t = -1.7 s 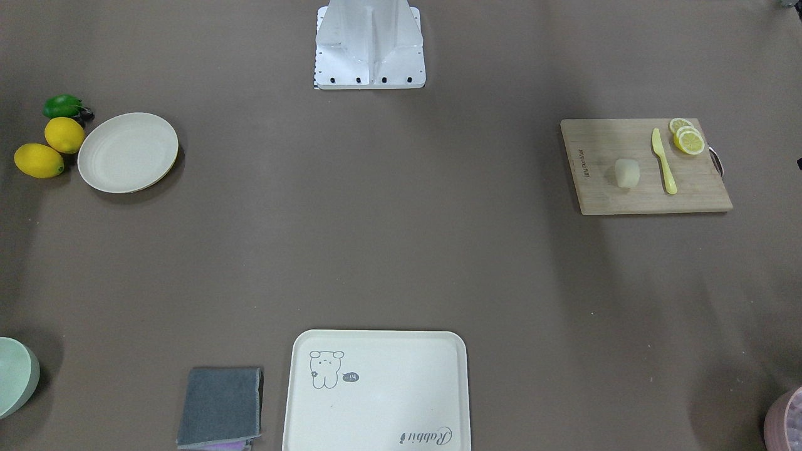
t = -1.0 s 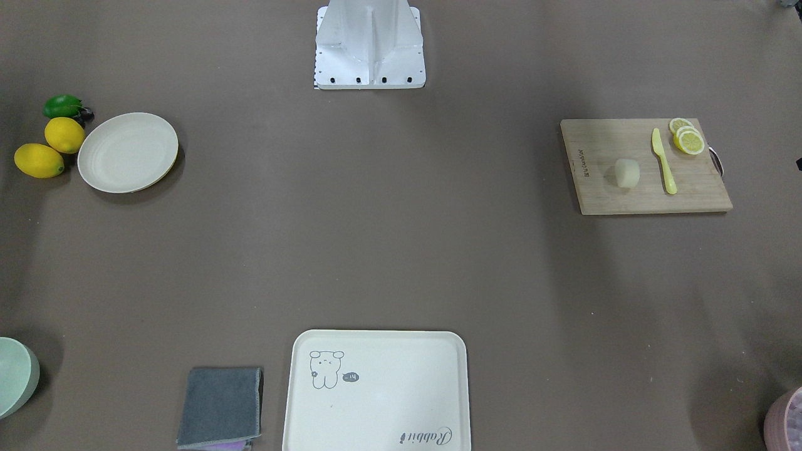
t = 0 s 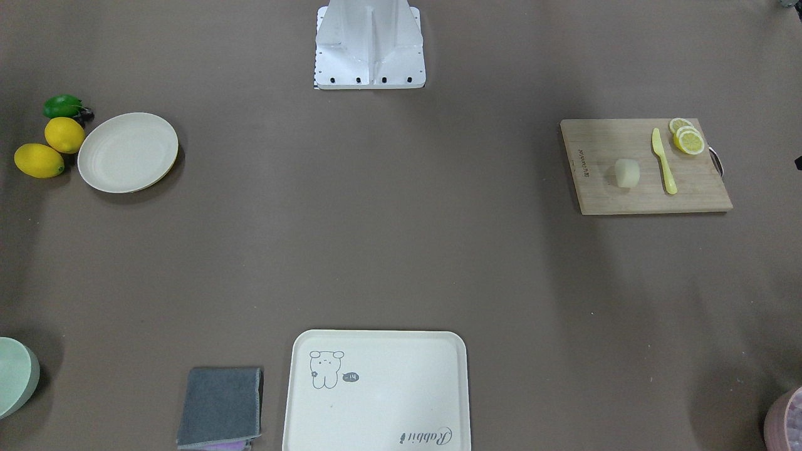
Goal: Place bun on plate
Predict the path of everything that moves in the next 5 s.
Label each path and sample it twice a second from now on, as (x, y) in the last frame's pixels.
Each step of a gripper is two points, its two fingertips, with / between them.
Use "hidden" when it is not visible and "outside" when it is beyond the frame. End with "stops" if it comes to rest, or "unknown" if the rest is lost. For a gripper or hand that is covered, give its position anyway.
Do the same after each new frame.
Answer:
round white plate: (128, 153) (128, 153) (128, 153) (128, 153) (128, 153) (128, 153) (130, 154) (132, 155) (158, 160) (226, 173) (293, 185)
robot's left gripper: outside outside outside outside outside outside/(801, 143) outside/(788, 146) outside/(787, 147) outside/(786, 147) outside/(779, 148) outside/(763, 151)
robot's right gripper: outside outside outside outside (56, 190)/(17, 212) (88, 183)/(56, 201) (97, 175)/(72, 189) (102, 171)/(84, 182) (96, 174)/(95, 175) (122, 182)/(121, 183) (235, 191)/(233, 192)

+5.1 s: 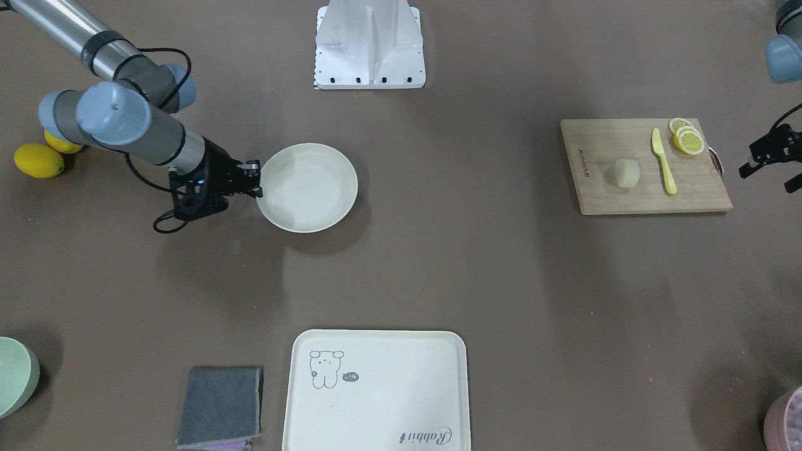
round white plate: (307, 188) (339, 192) (372, 196) (390, 198) stops
pale steamed bun: (627, 173) (627, 173) (627, 173) (627, 173) (611, 175) (560, 181) (508, 187) (460, 193) (427, 199) (394, 205) (389, 205)
robot's left gripper: outside/(758, 153) (752, 167)/(707, 158) (692, 162)/(648, 157) (664, 158)/(624, 155) (655, 163)/(622, 160) (628, 160)/(621, 160) (555, 171)/(548, 170) (436, 181)/(431, 181) (387, 195)/(382, 195) (393, 198)/(389, 198) (406, 196)/(379, 197)
robot's right gripper: (258, 190)/(257, 191) (328, 188)/(326, 188) (343, 193)/(340, 193) (355, 191)/(326, 195) (349, 179)/(306, 184) (342, 176)/(298, 180) (224, 184)/(178, 189) (85, 188)/(37, 197) (28, 178)/outside stops

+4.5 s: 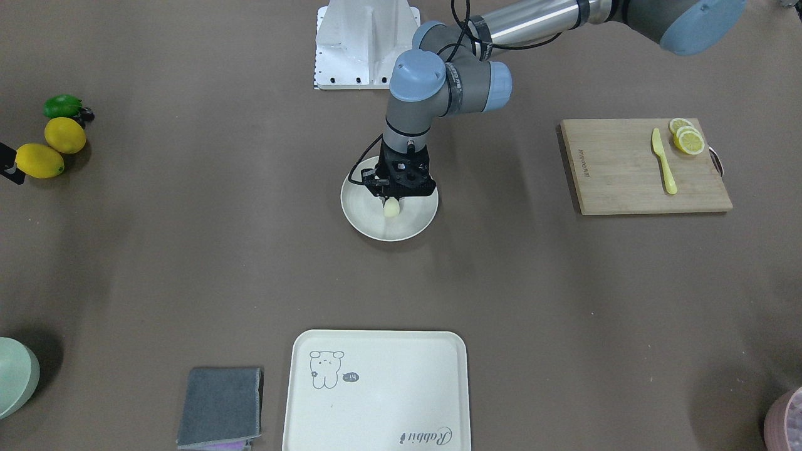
robot's left gripper: (394, 198)/(389, 198) (406, 196)/(378, 197) (410, 195)/(375, 196) (408, 191)/(369, 191) (434, 177)/(387, 177) (596, 200)/(545, 191) outside/(785, 178) outside outside stops
robot's right gripper: (26, 177)/outside (26, 177)/outside (27, 177)/outside (27, 177)/outside (16, 177)/outside outside outside outside outside outside outside

